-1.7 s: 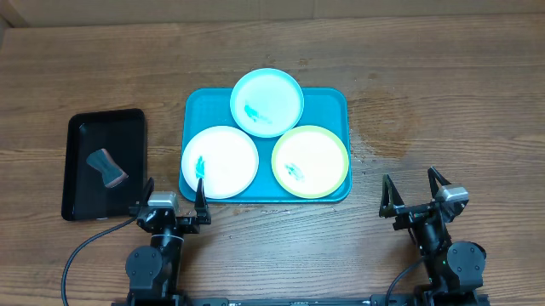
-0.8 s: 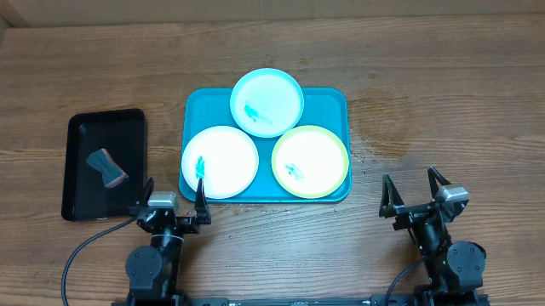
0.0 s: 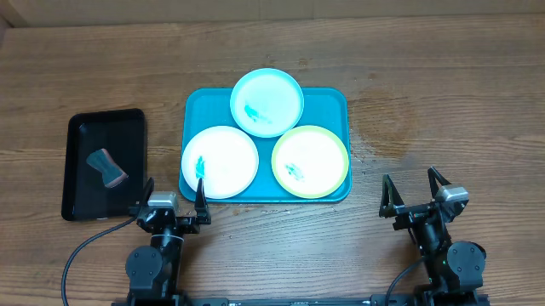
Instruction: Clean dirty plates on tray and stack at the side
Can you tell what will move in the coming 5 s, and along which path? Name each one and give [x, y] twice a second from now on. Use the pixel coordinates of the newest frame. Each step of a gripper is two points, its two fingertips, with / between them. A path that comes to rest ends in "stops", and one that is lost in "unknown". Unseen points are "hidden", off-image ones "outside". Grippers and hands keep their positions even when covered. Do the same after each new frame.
robot's left gripper: [154, 181]/[199, 181] [154, 181]/[199, 181] [144, 177]/[201, 198] [138, 116]/[190, 117] [71, 154]/[104, 119] [101, 183]/[125, 153] [98, 192]/[124, 167] [112, 172]/[112, 172] [87, 163]/[117, 138] [97, 162]/[114, 149] [104, 173]/[114, 165]

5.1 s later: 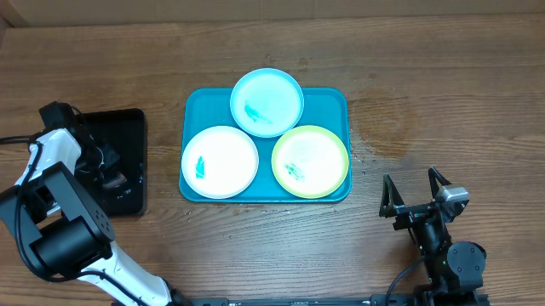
green and pink sponge: [107, 172] [86, 147] [83, 142] [92, 141] [111, 118] [176, 114] [213, 143] [221, 161] stops
robot's left gripper: [106, 171]/[112, 167] [87, 145]/[87, 145] [98, 147]/[98, 147] [70, 127]/[70, 127] [108, 152]/[108, 152] [186, 111]/[186, 111] [223, 154]/[227, 153] [205, 135]/[216, 131] [133, 122]/[171, 100] stops
robot's right gripper: [386, 175]/[428, 168] [386, 175]/[428, 168] [386, 175]/[428, 168] [386, 175]/[428, 168] [386, 175]/[428, 168] [386, 175]/[428, 168] [386, 175]/[428, 168] [386, 175]/[428, 168] [403, 167]/[449, 158] [468, 185]/outside [364, 64]/[400, 32]

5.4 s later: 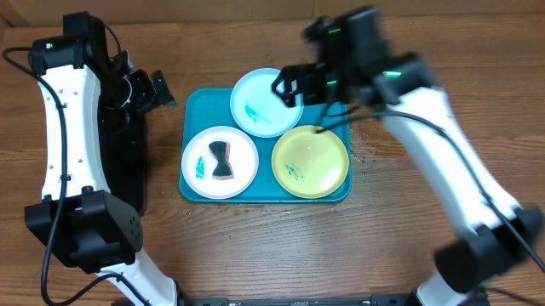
green and pink sponge: [221, 161] [221, 161] [221, 161] [221, 161] [221, 161] [221, 161] [221, 161] [221, 161] [211, 163] [211, 155] [208, 156]
robot's left gripper: [136, 125]/[174, 102] [137, 126]/[175, 103] [139, 125]/[172, 105] [175, 136]/[204, 124] [203, 152]/[224, 143] [219, 153]/[235, 148] [211, 157]/[225, 154] [212, 162]/[225, 158] [209, 162]/[209, 162] [190, 158]/[190, 158] [214, 156]/[214, 156]
robot's right gripper: [274, 87]/[309, 82] [247, 141]/[264, 137] [247, 153]/[263, 149] [251, 150]/[259, 148] stops

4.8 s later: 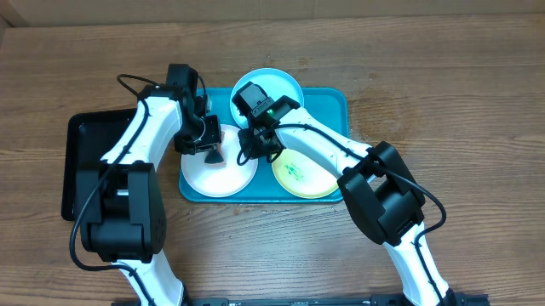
green and pink sponge: [214, 149] [199, 166] [169, 140] [126, 148] [103, 160] [101, 161] [103, 160] [107, 157] [112, 154] [121, 149] [139, 143]
white plate: [219, 161] [220, 162] [219, 163] [222, 124] [208, 118] [210, 119] [262, 97] [337, 87] [377, 116] [393, 128] [393, 128]
robot's left gripper: [213, 146]/[214, 146] [190, 165]/[190, 165] [162, 133]/[162, 133] [115, 142]/[115, 142] [93, 157]/[93, 156] [93, 156]/[94, 156] [95, 155]/[95, 155] [100, 152]/[100, 152] [107, 148]/[107, 148] [110, 146]/[110, 145] [137, 134]/[137, 134]
robot's right gripper: [251, 150]/[259, 148] [252, 151]/[259, 149] [255, 152]/[255, 152] [256, 105]/[256, 105] [226, 98]/[227, 98] [224, 95]/[224, 95] [267, 81]/[267, 81] [409, 87]/[409, 87] [429, 123]/[429, 124] [406, 89]/[425, 96] [300, 67]/[319, 60]

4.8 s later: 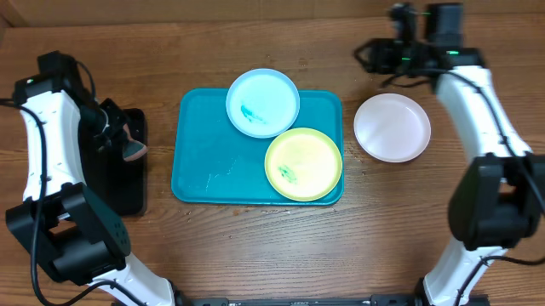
green and pink sponge: [131, 145] [152, 139] [152, 139] [152, 139] [152, 139] [152, 139] [179, 137] [206, 135] [230, 135] [233, 141] [213, 137]
light blue plate: [262, 103] [262, 103] [262, 103] [251, 116] [234, 140] [234, 140] [233, 138] [232, 137] stops
yellow plate: [303, 164] [303, 164] [303, 164] [304, 167] [307, 175] stops
robot's left gripper: [127, 139]/[127, 139] [146, 132]/[146, 132] [146, 131]/[146, 131] [146, 132]/[146, 132] [146, 132]/[146, 132] [146, 132]/[146, 132] [156, 131]/[156, 130] [202, 117]/[202, 117] [231, 128]/[231, 128] [231, 136]/[231, 136] [201, 133]/[201, 133]
robot's right gripper: [343, 53]/[361, 51] [287, 83]/[305, 74] [285, 89]/[295, 83] [281, 98]/[281, 98] [254, 115]/[263, 107] [253, 116]/[262, 108] [256, 116]/[256, 116] [267, 126]/[267, 126] [256, 124]/[274, 122] [266, 123]/[267, 122] [266, 124]/[267, 123]

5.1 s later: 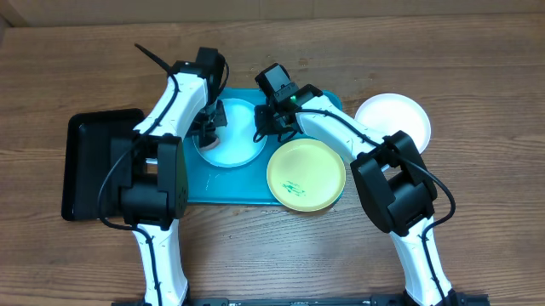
green and pink sponge: [208, 136] [230, 137] [242, 136] [217, 137] [165, 125] [123, 126] [94, 142] [79, 151] [83, 149] [86, 147] [87, 146]
light blue plate: [230, 133] [235, 132] [238, 132] [231, 133] [226, 121] [228, 114] [231, 114] [258, 117] [320, 122] [383, 127] [394, 128]
robot's left gripper: [202, 129]/[202, 129] [237, 125]/[237, 125] [251, 131]/[251, 131] [206, 135]/[207, 135] [169, 117]/[169, 117] [88, 136]/[88, 136] [66, 149]/[66, 148] [69, 147]/[69, 147] [69, 146]/[69, 146] [76, 142]/[77, 142] [77, 142]/[77, 141]
robot's right gripper: [266, 124]/[267, 124] [272, 121]/[273, 120] [271, 120]/[273, 120] [266, 124]/[266, 124] [266, 120]/[266, 120] [239, 81]/[239, 81] [233, 65]/[233, 65] [265, 96]/[265, 96] [415, 81]/[415, 81] [432, 122]/[435, 123] [394, 110]/[407, 114]

